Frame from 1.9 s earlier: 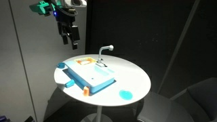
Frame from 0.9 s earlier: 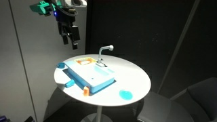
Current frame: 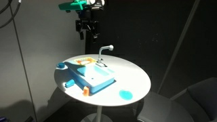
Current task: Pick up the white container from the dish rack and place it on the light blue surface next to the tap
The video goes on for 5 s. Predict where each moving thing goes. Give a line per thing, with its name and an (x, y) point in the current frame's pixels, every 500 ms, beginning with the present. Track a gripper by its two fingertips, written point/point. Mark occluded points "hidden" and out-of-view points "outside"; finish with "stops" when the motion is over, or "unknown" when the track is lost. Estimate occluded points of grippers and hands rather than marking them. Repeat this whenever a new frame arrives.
gripper: (94, 43)/(83, 40) (96, 42)/(84, 41) (95, 42)/(83, 42) (94, 45)/(83, 45) (90, 50)/(79, 49) (89, 53)/(78, 52) (92, 55)/(82, 53) (90, 57)/(81, 55) (86, 61)/(78, 59) (86, 64)/(77, 61) (85, 64)/(76, 61)

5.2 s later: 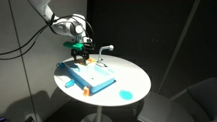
white plastic bottle: (85, 62) (85, 62) (85, 62) (85, 62) (85, 62) (85, 62) (85, 62) (85, 62) (85, 62) (86, 60) (86, 58)
gripper: (85, 64)/(76, 61) (86, 64)/(77, 61) (87, 64)/(78, 62) (86, 64)/(77, 62) (86, 64)/(77, 62) (86, 64)/(79, 62) (85, 64)/(82, 63) (86, 63)/(83, 63) (86, 63)/(83, 62) (87, 61)/(84, 60) (87, 57)/(85, 57)

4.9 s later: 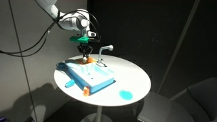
white plastic bottle: (86, 59) (86, 55) (86, 51) (85, 50) (83, 48) (82, 48) (85, 49) (92, 50) (99, 53) (110, 57) (121, 61)
gripper: (87, 58)/(84, 58) (87, 54)/(84, 54) (87, 50)/(84, 50) (86, 47)/(83, 47) (84, 47)/(81, 46) (81, 47)/(78, 46) (83, 48)/(81, 47) (90, 50)/(88, 48) (97, 53)/(95, 51) (107, 57)/(104, 55) (120, 62)/(117, 60)

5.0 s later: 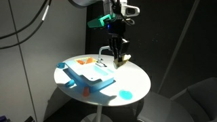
white plastic bottle: (121, 61) (123, 62) (119, 60) (118, 59) (117, 59) (117, 59) (117, 59) (117, 59) (118, 58) (118, 60) (118, 63)
gripper: (120, 62)/(117, 60) (123, 62)/(119, 61) (120, 58)/(115, 58) (121, 58)/(116, 57) (121, 58)/(115, 57) (121, 57)/(115, 57) (121, 58)/(116, 57) (121, 58)/(116, 58) (122, 57)/(118, 57) (123, 58)/(119, 58) (122, 62)/(118, 62)

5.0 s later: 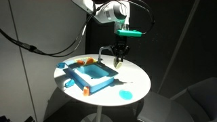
white plastic bottle: (118, 63) (115, 61) (114, 61) (114, 61) (113, 61) (113, 61) (112, 61) (112, 62) stops
gripper: (122, 62)/(118, 62) (119, 60)/(115, 60) (117, 59)/(114, 60) (117, 59)/(114, 60) (117, 59)/(114, 60) (117, 60)/(113, 61) (116, 61)/(112, 61) (115, 61)/(112, 62) stops

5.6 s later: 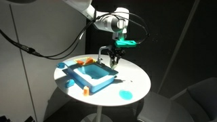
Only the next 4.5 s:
white plastic bottle: (114, 63) (112, 67) (110, 68) stops
gripper: (117, 63)/(113, 63) (117, 63)/(113, 64) (120, 62)/(110, 62) (118, 61)/(108, 61) (118, 61)/(107, 61) (116, 61)/(105, 60) (113, 61)/(101, 58) (106, 61)/(94, 57) (97, 60)/(86, 56) (90, 59)/(81, 55)

